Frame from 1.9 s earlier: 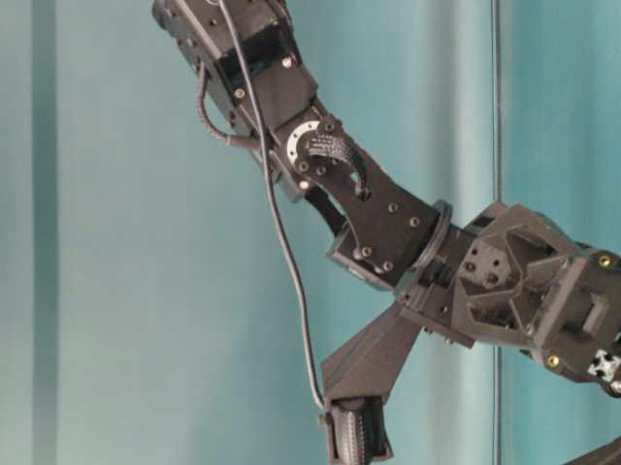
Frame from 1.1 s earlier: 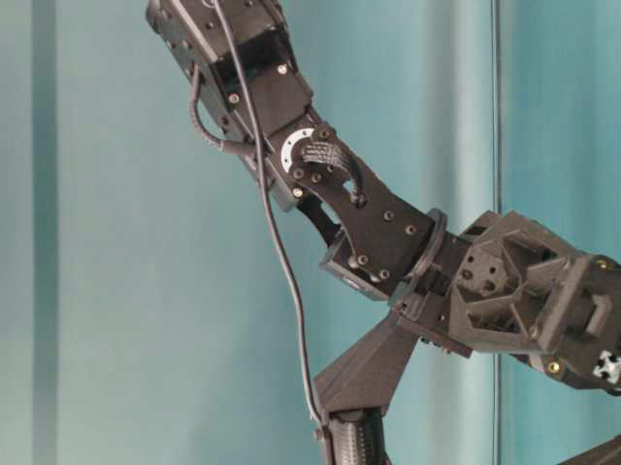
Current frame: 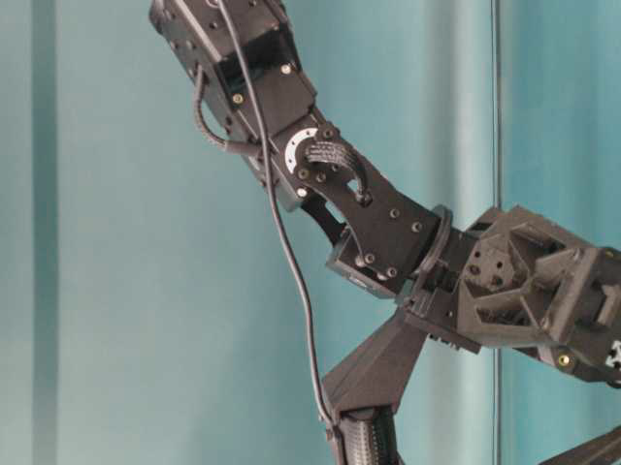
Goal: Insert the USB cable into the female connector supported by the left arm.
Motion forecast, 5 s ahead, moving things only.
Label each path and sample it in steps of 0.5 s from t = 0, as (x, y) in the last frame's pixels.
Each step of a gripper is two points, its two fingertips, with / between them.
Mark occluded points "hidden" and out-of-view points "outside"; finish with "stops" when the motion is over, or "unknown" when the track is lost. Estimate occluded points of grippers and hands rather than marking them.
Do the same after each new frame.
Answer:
black robot gripper: outside outside (563, 170)/(581, 157) (486, 68)/(507, 42) outside outside outside outside outside outside outside

